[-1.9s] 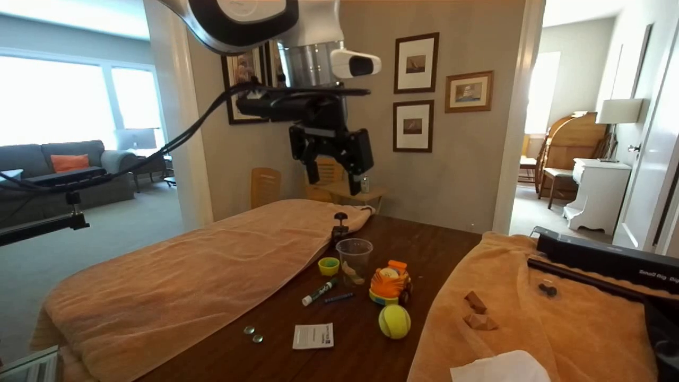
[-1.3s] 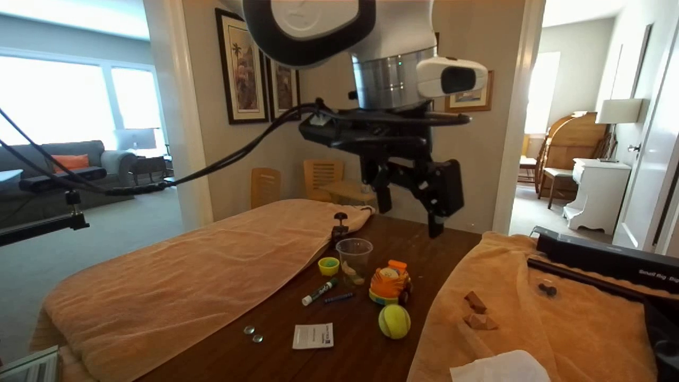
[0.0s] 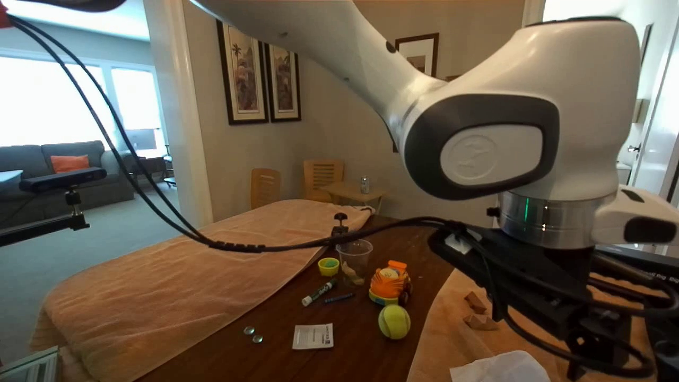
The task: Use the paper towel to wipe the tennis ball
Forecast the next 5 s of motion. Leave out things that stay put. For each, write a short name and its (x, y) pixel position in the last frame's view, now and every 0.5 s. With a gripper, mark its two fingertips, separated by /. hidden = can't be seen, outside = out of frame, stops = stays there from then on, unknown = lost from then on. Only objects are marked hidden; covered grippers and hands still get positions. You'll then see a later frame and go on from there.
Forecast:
white paper towel: (501, 374) (501, 374) (501, 374) (501, 374) (501, 374) (503, 373) (496, 362) (430, 343) (382, 327) (383, 326) (390, 333)
gripper: (575, 376)/(504, 322) outside/(520, 346) outside/(520, 353) outside outside outside (501, 343)/(500, 343) (428, 307)/(427, 307) (383, 292)/(382, 292) (384, 296)/(384, 296) (393, 309)/(392, 309)

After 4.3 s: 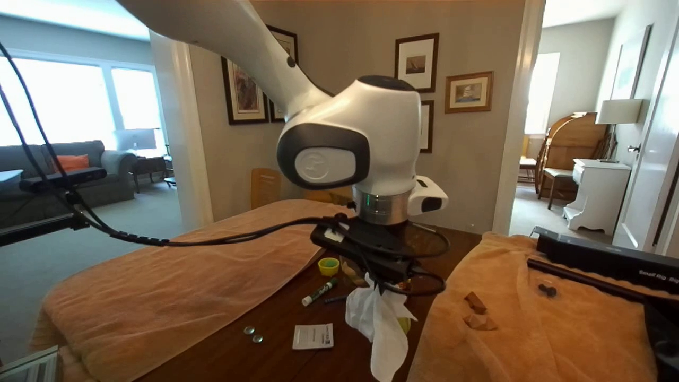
white paper towel: (380, 323) (390, 331) (392, 335) (395, 338) (393, 338) (388, 343) (384, 360) (381, 360) (379, 350) (371, 315) (361, 296)
gripper: (381, 292)/(380, 292) (390, 305)/(390, 305) (397, 318)/(396, 317) (409, 321)/(408, 321) (404, 319)/(404, 319) (398, 325)/(398, 325) (398, 359)/(397, 358) (402, 371)/(401, 370) (385, 340)/(385, 339) (370, 285)/(369, 285) (360, 268)/(360, 268)

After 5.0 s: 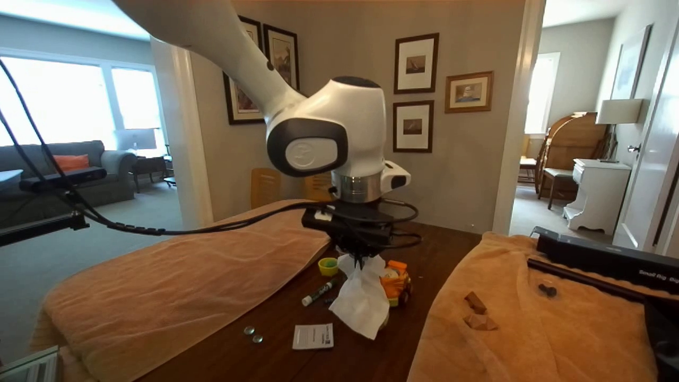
white paper towel: (361, 296) (370, 322) (371, 327) (369, 331) (364, 333) (364, 333) (360, 322) (351, 314) (348, 317) (348, 324) (347, 329)
gripper: (360, 268)/(360, 268) (371, 292)/(371, 292) (380, 305)/(379, 305) (376, 312)/(375, 311) (370, 316)/(369, 316) (371, 316)/(371, 316) (368, 296)/(367, 296) (349, 284)/(349, 284) (345, 285)/(345, 285) (357, 301)/(356, 301) (358, 308)/(358, 307)

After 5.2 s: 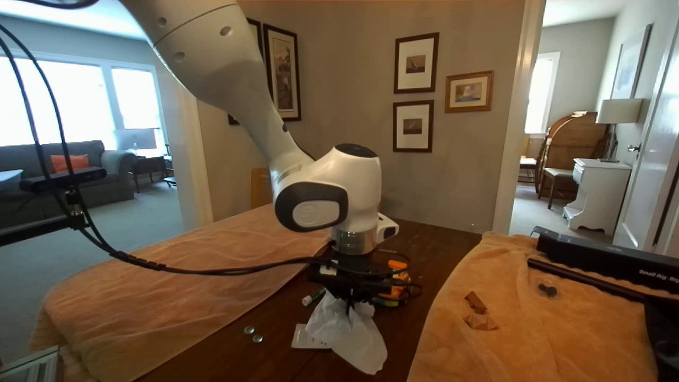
white paper towel: (347, 331) (331, 330) (317, 324) (319, 313) (320, 318) (323, 326) (332, 338) (337, 349) (343, 356) (399, 347) (422, 349)
gripper: (352, 313)/(351, 313) (335, 311)/(334, 311) (323, 301)/(322, 301) (320, 282)/(319, 282) (328, 283)/(327, 283) (332, 304)/(332, 304) (343, 313)/(342, 313) (350, 336)/(349, 336) (352, 339)/(351, 339) (403, 314)/(403, 314) (454, 318)/(453, 318)

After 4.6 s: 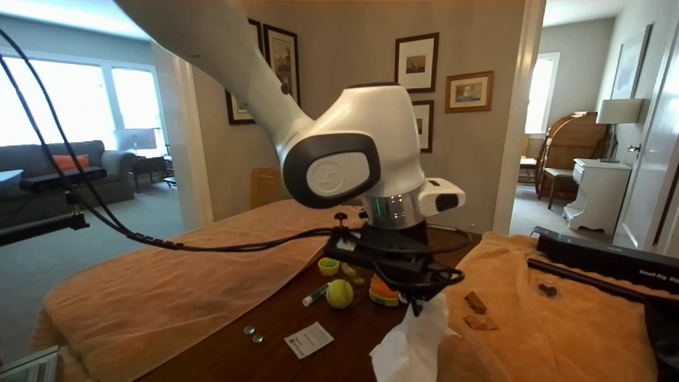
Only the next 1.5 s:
white paper towel: (412, 345) (425, 350) (438, 355) (451, 360)
gripper: (416, 313)/(415, 313) (455, 319)/(454, 318) (461, 342)/(461, 341) (473, 358)/(457, 348)

